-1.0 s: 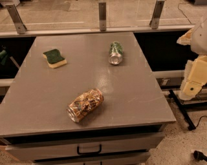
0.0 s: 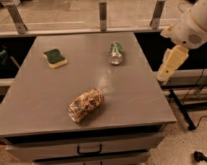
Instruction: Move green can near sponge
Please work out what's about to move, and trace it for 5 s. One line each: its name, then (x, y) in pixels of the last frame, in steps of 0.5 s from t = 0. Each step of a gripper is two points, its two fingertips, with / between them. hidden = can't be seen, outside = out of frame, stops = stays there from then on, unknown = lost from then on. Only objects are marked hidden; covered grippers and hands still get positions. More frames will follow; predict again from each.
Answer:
green can: (116, 53) (116, 53) (116, 53) (116, 53) (116, 53) (114, 50) (110, 44) (106, 39) (94, 38) (79, 39) (74, 45)
robot gripper with yellow fingers: (161, 79)/(161, 34) (136, 66)/(145, 31) (116, 60)/(132, 33) (108, 56)/(123, 39) (106, 56)/(121, 46) (106, 55)/(119, 47) (106, 52)/(113, 42) (105, 46)/(111, 36) (93, 45)/(99, 35) (78, 46)/(84, 36) (73, 51)/(79, 41)

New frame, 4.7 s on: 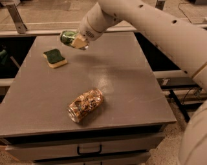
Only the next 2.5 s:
green can: (74, 40) (74, 47) (74, 51) (73, 55) (71, 57) (70, 58)
green and yellow sponge: (55, 58) (55, 58) (53, 59) (51, 60) stops
robot gripper with yellow fingers: (73, 46)/(79, 37) (73, 53)/(79, 44) (71, 60)/(78, 46) (68, 68)/(78, 47) (76, 64)/(86, 43) (85, 58)/(95, 40)

